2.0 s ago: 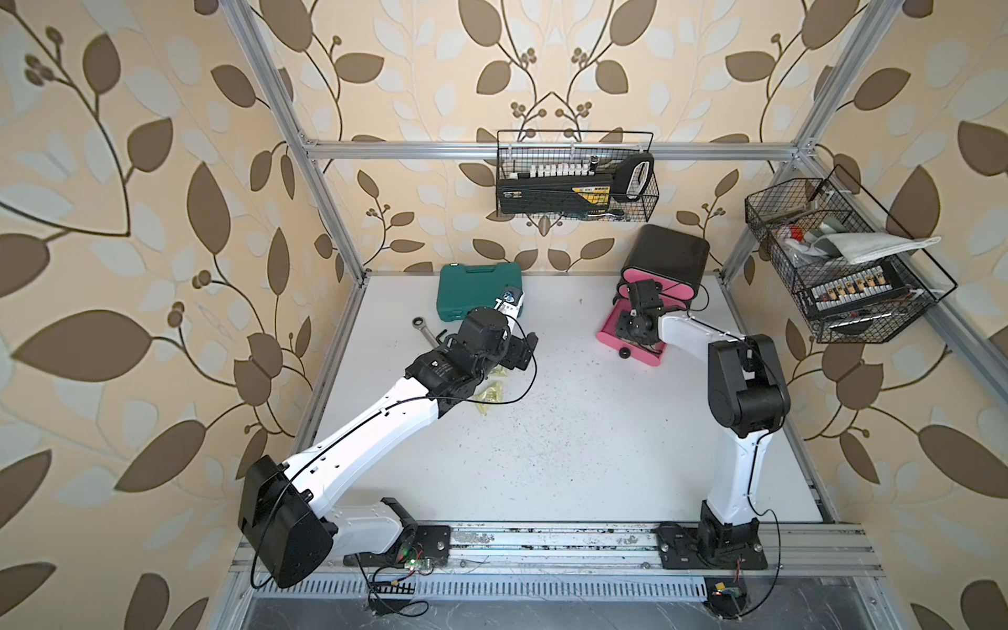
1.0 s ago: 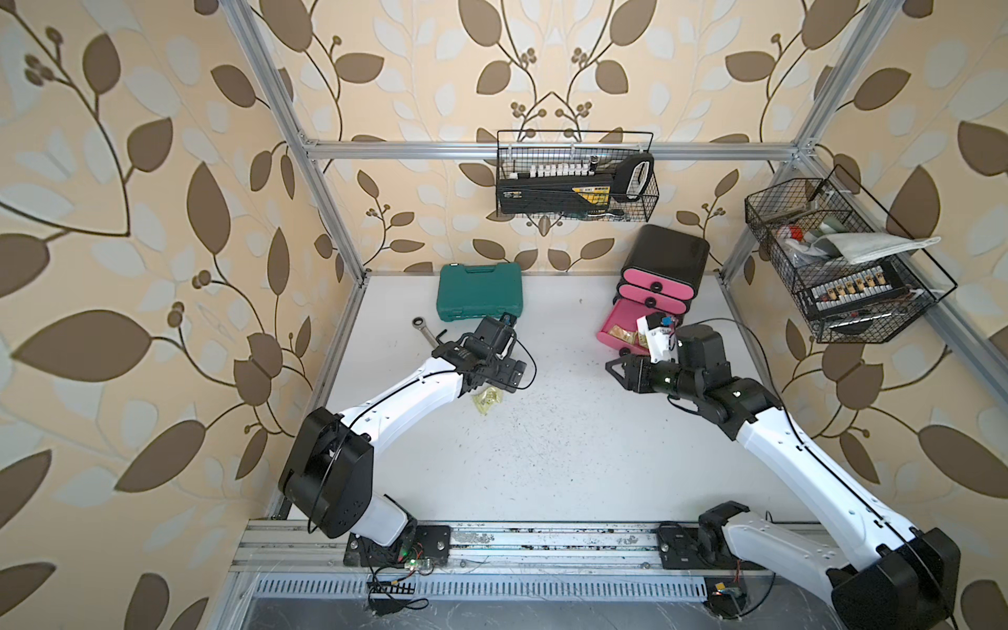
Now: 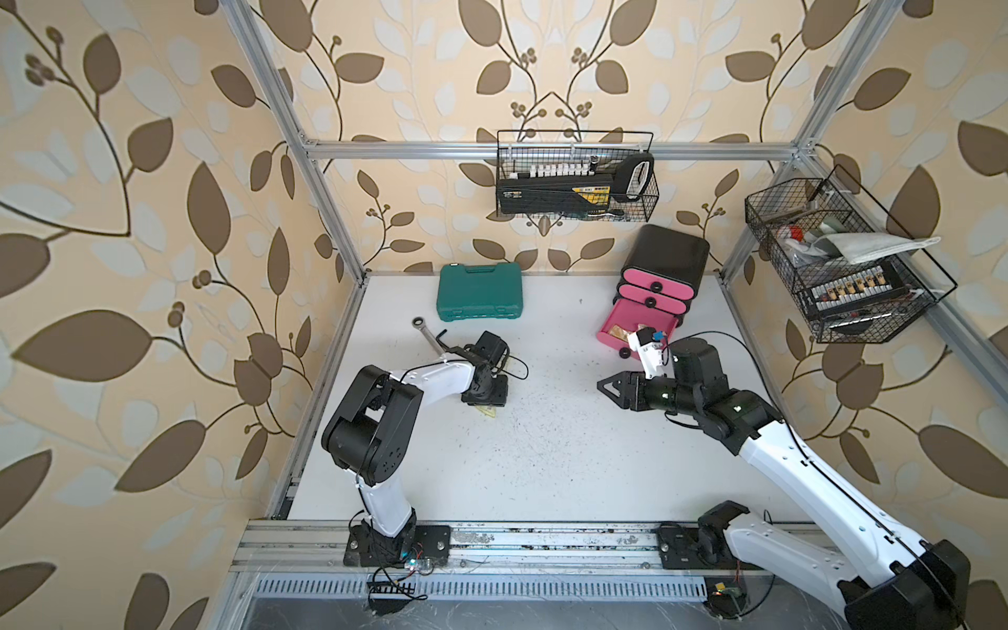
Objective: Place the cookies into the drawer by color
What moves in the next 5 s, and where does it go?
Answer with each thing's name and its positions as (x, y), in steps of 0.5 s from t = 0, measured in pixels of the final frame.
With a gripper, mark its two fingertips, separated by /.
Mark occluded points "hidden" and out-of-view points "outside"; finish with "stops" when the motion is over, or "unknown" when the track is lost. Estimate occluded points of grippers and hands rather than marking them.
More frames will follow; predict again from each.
yellow cookie packet: (488, 403) (521, 376) (554, 349) (607, 324) (625, 317) (627, 325) (627, 328) hidden (625, 326) stops
robot's left gripper: (486, 400)/(503, 400) (499, 390)/(509, 389) (542, 350)/(550, 349) (613, 310)/(620, 310) (626, 307)/(633, 306) (623, 309)/(647, 305) (594, 301)/(629, 304) (507, 358)/(546, 369) (434, 393)/(480, 394) (428, 405)/(474, 407) (432, 408)/(477, 409)
robot's right gripper: (598, 385)/(612, 385) (624, 372)/(642, 378) (652, 370)/(672, 380) (678, 381)/(699, 393) (690, 401)/(714, 413) (694, 402)/(719, 413) (649, 395)/(672, 400) (560, 384)/(579, 384) (493, 379)/(513, 378) (493, 367)/(514, 365) (503, 366)/(509, 365)

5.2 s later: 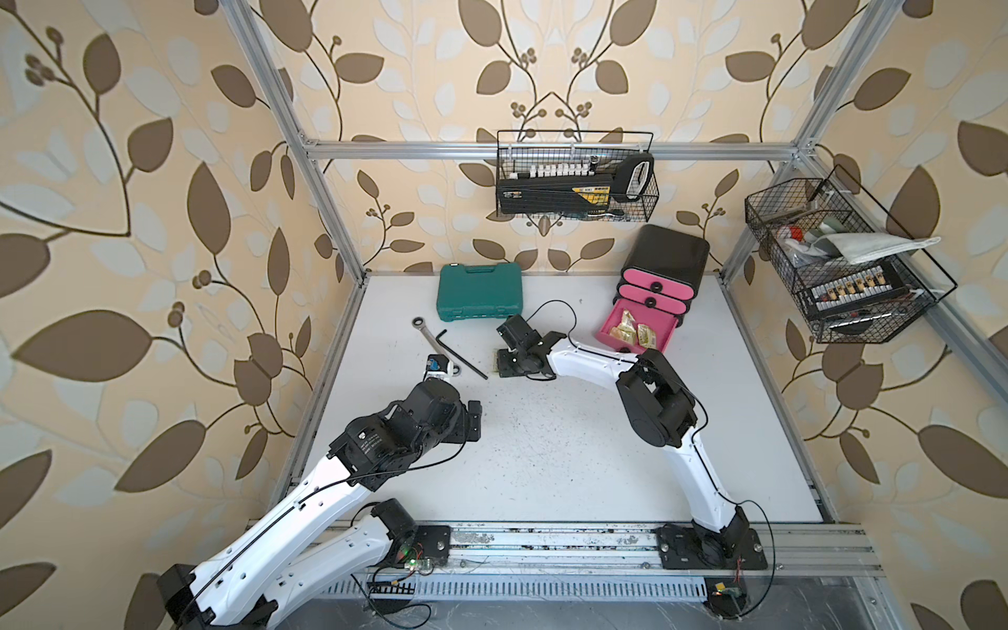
yellow cookie packet: (501, 365) (523, 349) (578, 322) (621, 312) hidden hidden hidden (638, 331) stops
robot's left gripper: (435, 408)/(480, 410) (450, 408)/(494, 410) (472, 396)/(514, 403) (478, 393)/(519, 401) stops
robot's right gripper: (505, 365)/(508, 365) (521, 362)/(523, 362) (585, 317)/(587, 317) (650, 317)/(652, 317) (664, 334)/(666, 334) (650, 330)/(661, 325) (649, 315)/(665, 314) (618, 365)/(624, 376) (622, 347)/(621, 363) (629, 346)/(628, 358) (626, 343)/(625, 354)

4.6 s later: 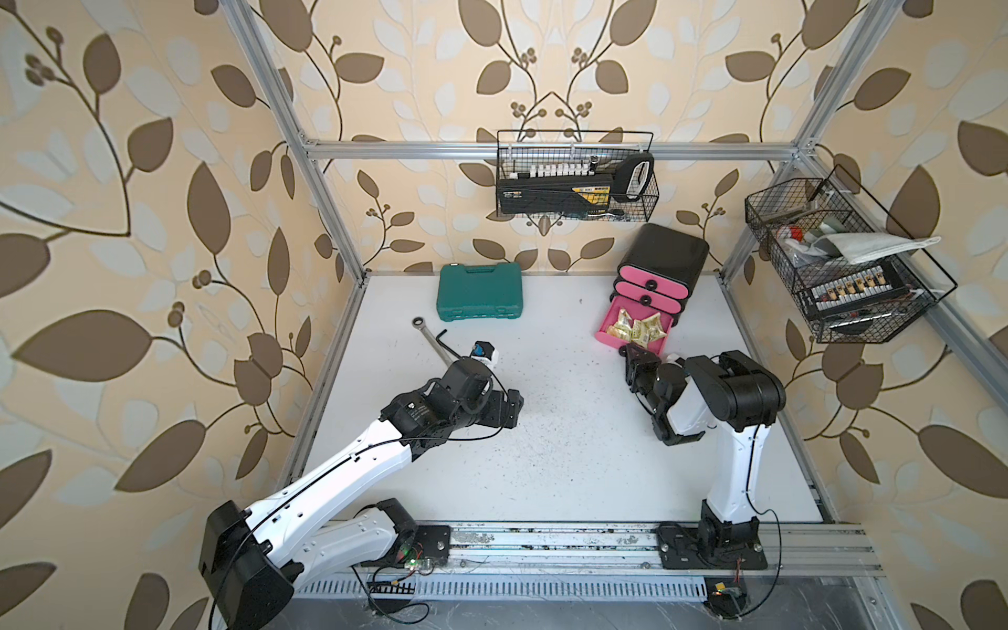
pink drawer: (633, 329) (632, 328) (632, 328) (632, 327) (636, 324) (640, 319) (645, 310) (650, 302) stops
robot's left gripper: (481, 395)/(522, 402) (481, 397)/(521, 403) (481, 398)/(521, 404) (480, 398)/(520, 404) (478, 399)/(519, 405) (476, 399)/(516, 404) (475, 400)/(515, 406) (473, 403)/(513, 408) (470, 403)/(511, 407) (441, 366)/(486, 373) (398, 373)/(438, 374)
robot's right gripper: (629, 346)/(627, 357) (625, 343)/(624, 354) (622, 342)/(621, 356) (619, 343)/(619, 354) (621, 345)/(621, 353) (633, 335)/(633, 344) (635, 319)/(636, 327) (640, 309)/(642, 319) (645, 309)/(647, 323) (667, 308)/(679, 319) (691, 373)/(717, 383)

